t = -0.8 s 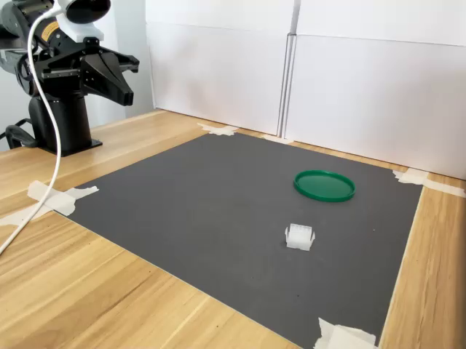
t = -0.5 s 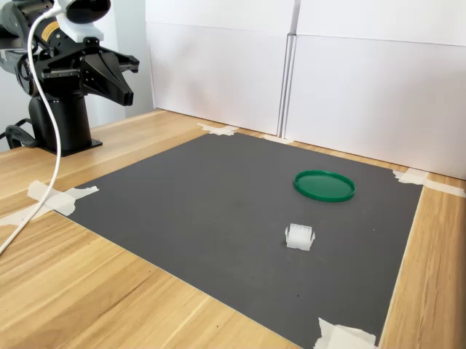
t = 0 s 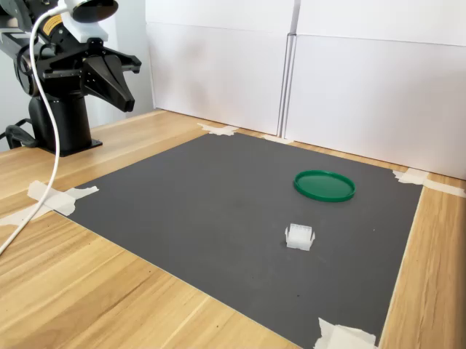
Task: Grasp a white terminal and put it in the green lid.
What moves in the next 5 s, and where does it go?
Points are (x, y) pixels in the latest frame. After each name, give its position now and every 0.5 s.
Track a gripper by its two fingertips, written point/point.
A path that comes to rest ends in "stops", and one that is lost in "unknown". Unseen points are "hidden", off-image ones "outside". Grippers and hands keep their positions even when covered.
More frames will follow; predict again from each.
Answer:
gripper: (131, 108)/(131, 108) (152, 92)/(152, 92) (197, 106)/(197, 106) (236, 109)/(236, 109) (251, 127)/(254, 136) (272, 133)/(281, 152) (292, 160)/(304, 186) (292, 190)/(301, 222) (295, 196)/(305, 229) (324, 154)/(340, 180) (303, 184)/(314, 217)

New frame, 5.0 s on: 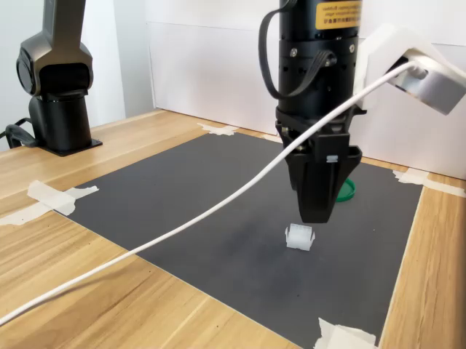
white plastic terminal: (299, 237) (299, 237) (299, 237) (299, 237) hidden hidden (299, 237) (305, 219) (330, 146) (329, 146) (321, 173)
gripper: (303, 184)/(314, 217) (295, 212)/(305, 252) (295, 216)/(305, 256) (317, 171)/(334, 198) (290, 206)/(300, 238) (293, 223)/(302, 257) (301, 226)/(308, 249) (299, 236)/(300, 242) (335, 130)/(339, 133) (324, 151)/(328, 154) (321, 172)/(325, 175)

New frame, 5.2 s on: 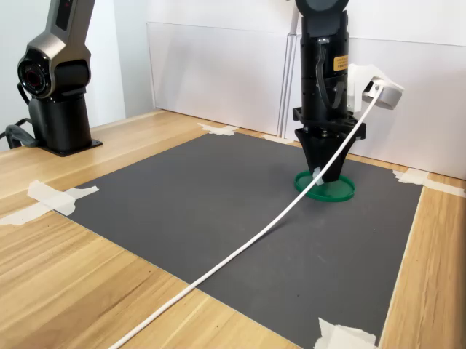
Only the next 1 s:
gripper: (317, 171)/(330, 178) (362, 63)/(387, 58) outside

